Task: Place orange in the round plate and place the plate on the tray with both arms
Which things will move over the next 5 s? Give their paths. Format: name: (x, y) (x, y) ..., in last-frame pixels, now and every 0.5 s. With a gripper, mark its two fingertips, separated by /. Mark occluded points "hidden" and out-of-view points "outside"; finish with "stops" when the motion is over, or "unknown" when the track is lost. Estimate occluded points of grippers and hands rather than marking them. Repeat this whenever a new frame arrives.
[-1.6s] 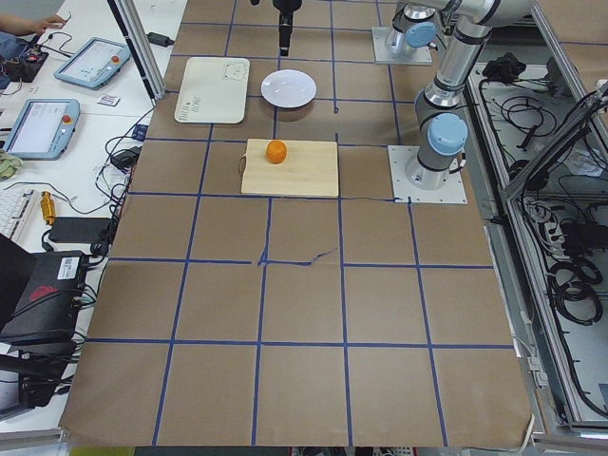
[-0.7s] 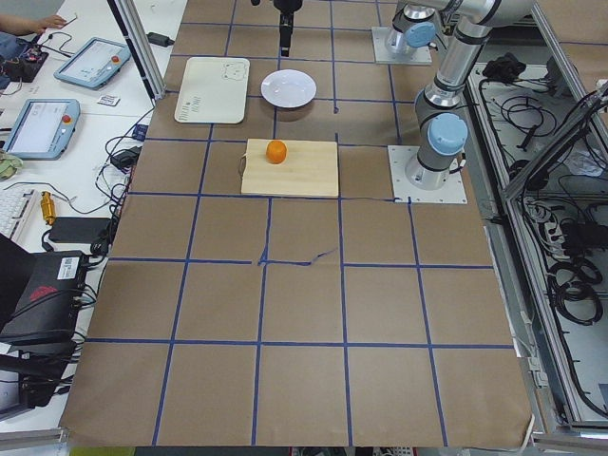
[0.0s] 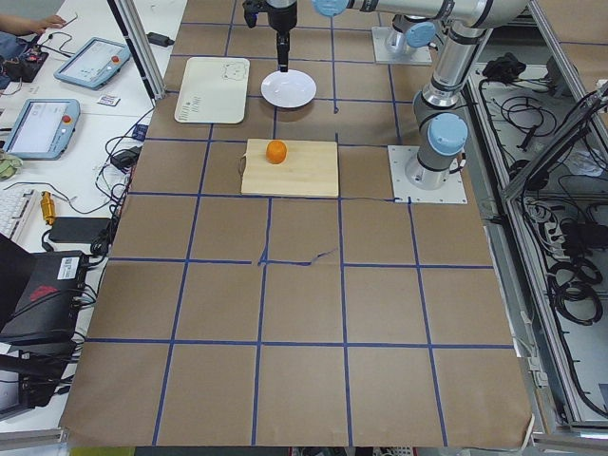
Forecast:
orange: (276, 152) (276, 152) (276, 152) (276, 152) (276, 152) (276, 148) (275, 144) (278, 117) (282, 89) stops
robot's left gripper: (286, 74)/(286, 53) (287, 82)/(288, 62) (277, 101)/(278, 81) (278, 131)/(280, 113) (276, 150)/(279, 133) (276, 160)/(279, 144) (274, 154)/(276, 141) (275, 117)/(276, 102) (283, 92)/(280, 78) (291, 95)/(287, 81) (279, 95)/(275, 77)

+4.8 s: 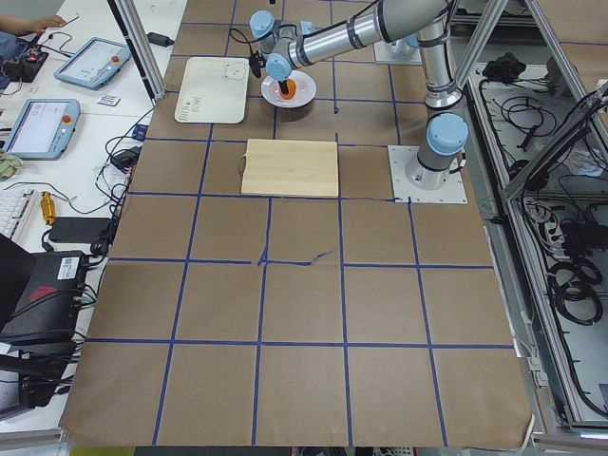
orange: (287, 88) (287, 88) (287, 88) (287, 88) (287, 88) (287, 88) (287, 88) (287, 89) (286, 90) (281, 87) (261, 75)
round white plate: (289, 88) (289, 88) (289, 88) (289, 88) (289, 88) (289, 88) (289, 88) (288, 89) (288, 90) (284, 88) (268, 76)
robot's left gripper: (288, 94)/(283, 76) (276, 98)/(275, 80) (282, 81)/(283, 62) (276, 63)/(278, 46) (280, 63)/(281, 45) stops
robot's right gripper: (272, 6)/outside (272, 7)/outside (269, 22)/(269, 12) (277, 52)/(278, 46) (285, 71)/(286, 67) (286, 77)/(288, 75) (289, 79)/(292, 78) (292, 81)/(295, 80) (293, 83)/(296, 82) (291, 83)/(292, 83) (276, 72)/(277, 72)

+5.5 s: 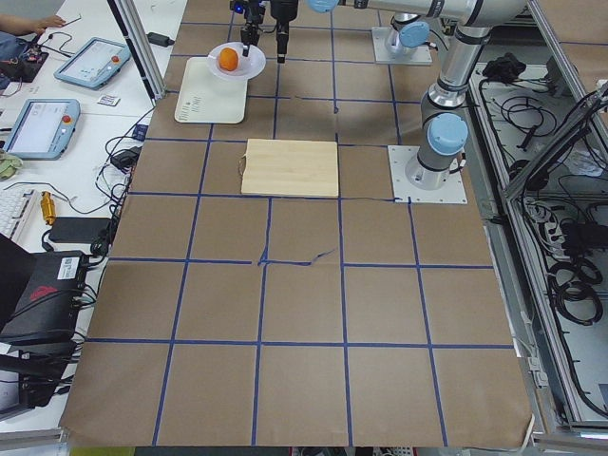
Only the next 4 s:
orange: (228, 59) (217, 62) (206, 66) (210, 75) (215, 77) (219, 79) (224, 82) stops
round white plate: (237, 61) (225, 64) (215, 68) (218, 76) (217, 79) (216, 82) stops
robot's right gripper: (247, 58)/(247, 59) (223, 57)/(224, 57) (225, 66)/(226, 66) (228, 73)/(229, 73) (228, 74)/(231, 75) (218, 61)/(223, 62) (215, 43)/(220, 41) (235, 17)/(239, 11) outside

